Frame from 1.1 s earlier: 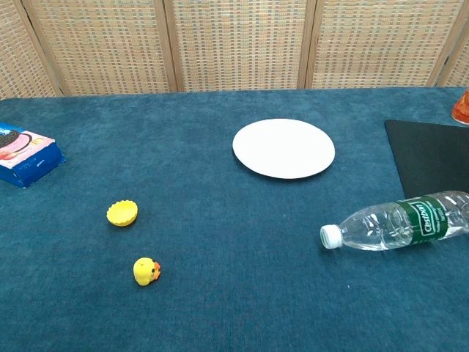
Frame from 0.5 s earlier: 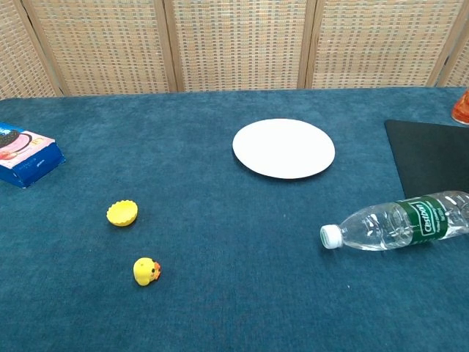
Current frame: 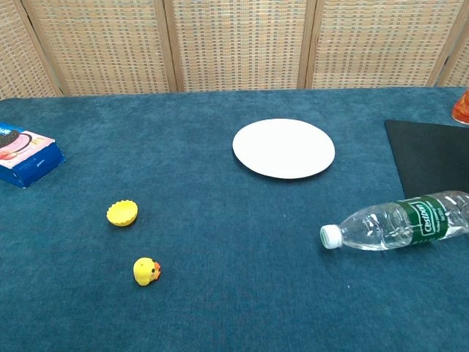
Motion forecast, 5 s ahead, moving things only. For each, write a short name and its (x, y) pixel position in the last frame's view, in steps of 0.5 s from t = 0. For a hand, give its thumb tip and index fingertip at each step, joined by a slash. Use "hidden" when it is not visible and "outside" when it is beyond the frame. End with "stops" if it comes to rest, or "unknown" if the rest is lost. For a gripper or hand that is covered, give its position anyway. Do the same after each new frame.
yellow toy duck: (147, 271) (147, 271) (147, 271) (147, 271) (147, 271) (147, 271) (146, 272) (144, 273) (139, 276) (125, 241) (109, 210)
robot hand: outside outside (3, 230)/(66, 154) (48, 260)/(97, 223) (94, 261)/(139, 231) (108, 277)/(150, 250) (116, 283)/(152, 259) (125, 284)/(154, 262) (125, 282)/(147, 265) (112, 246)/(132, 230) (97, 218)/(115, 200)

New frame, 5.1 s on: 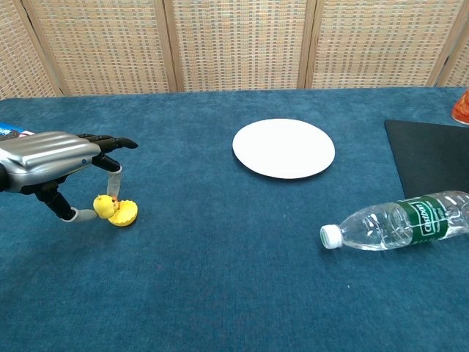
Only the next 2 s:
yellow toy duck: (106, 206) (109, 203) (122, 210) stops
robot hand: (95, 214)/(112, 197) (99, 211)/(114, 194) (105, 211)/(131, 188) (68, 177)/(102, 110) outside

